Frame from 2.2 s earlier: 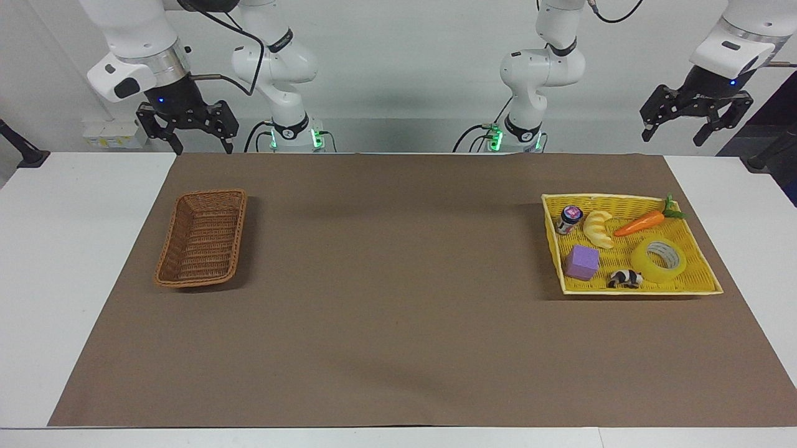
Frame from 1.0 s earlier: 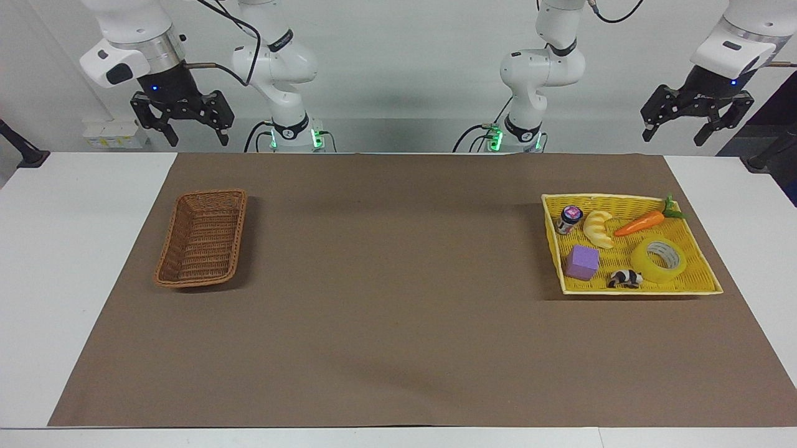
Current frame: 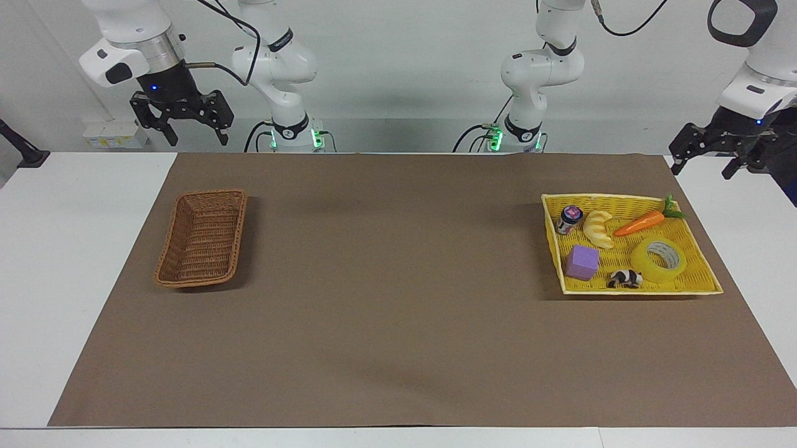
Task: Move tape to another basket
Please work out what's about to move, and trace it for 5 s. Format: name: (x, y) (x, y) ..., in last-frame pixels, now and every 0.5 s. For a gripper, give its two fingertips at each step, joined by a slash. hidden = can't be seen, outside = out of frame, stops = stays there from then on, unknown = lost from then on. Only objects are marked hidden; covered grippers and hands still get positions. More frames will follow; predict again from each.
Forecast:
yellow tape roll: (659, 259) (659, 259) (659, 259) (659, 259) (659, 259) (658, 259) (656, 258) (646, 257) (601, 258) (529, 259) (473, 252)
robot's left gripper: (677, 172)/(725, 175) (677, 206)/(722, 212) (670, 234)/(712, 243) (674, 250)/(714, 261) (671, 258)/(710, 268) (660, 261)/(691, 270) (670, 265)/(679, 268) (670, 262)/(679, 264) (620, 264)/(629, 265) (539, 263)/(547, 263) (485, 253)/(493, 252)
robot's right gripper: (176, 142)/(223, 142) (176, 142)/(223, 142) (179, 143)/(225, 142) (194, 150)/(238, 147) (210, 160)/(251, 156) (215, 163)/(255, 159) (231, 172)/(270, 166) (261, 187)/(297, 179) (282, 202)/(316, 192) (312, 212)/(339, 198) (325, 231)/(351, 216)

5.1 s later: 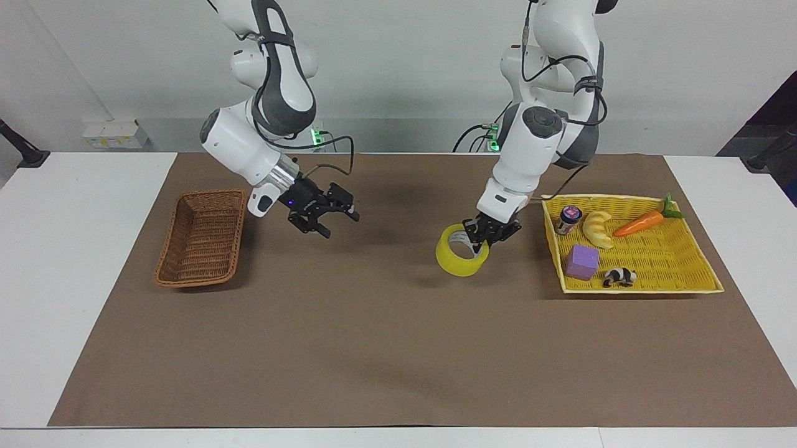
yellow tape roll: (462, 250) (423, 248) (407, 242) (401, 239) (400, 239) (399, 239) (400, 244) (394, 248) (376, 243) (339, 221) (299, 203)
robot's left gripper: (477, 252)/(485, 251) (435, 250)/(443, 249) (420, 242)/(427, 242) (414, 240)/(422, 239) (415, 240)/(423, 240) (413, 239)/(422, 238) (422, 237)/(456, 235) (505, 220)/(541, 220) (598, 222)/(639, 226) (654, 183)/(702, 186) (650, 164)/(698, 167)
robot's right gripper: (330, 235)/(356, 219) (355, 237)/(383, 220) (373, 251)/(402, 237) (379, 253)/(403, 243) (383, 253)/(401, 246) (389, 253)/(398, 249) (390, 253)/(394, 252) (387, 254)/(388, 254) (368, 249)/(369, 249) (329, 228)/(330, 227) (284, 208)/(285, 208)

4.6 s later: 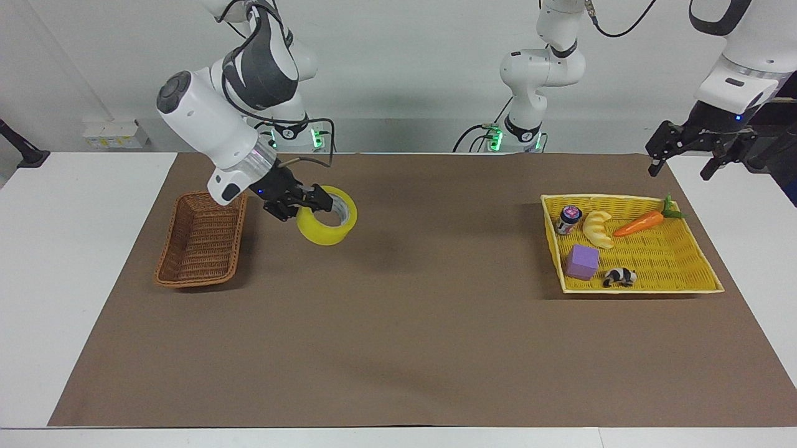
yellow tape roll: (326, 215) (293, 200) (246, 198) (202, 193) (185, 194) (195, 214) (198, 226) (195, 230) stops
robot's left gripper: (655, 176)/(703, 178) (650, 162)/(698, 166) stops
robot's right gripper: (317, 222)/(319, 222) (278, 205)/(279, 205) (233, 200)/(235, 200) (191, 194)/(193, 194) (173, 195)/(175, 195) (184, 213)/(186, 213) (185, 225)/(197, 227) (159, 219)/(194, 223) (153, 222)/(191, 226) (175, 221)/(216, 224) (177, 188)/(222, 191)

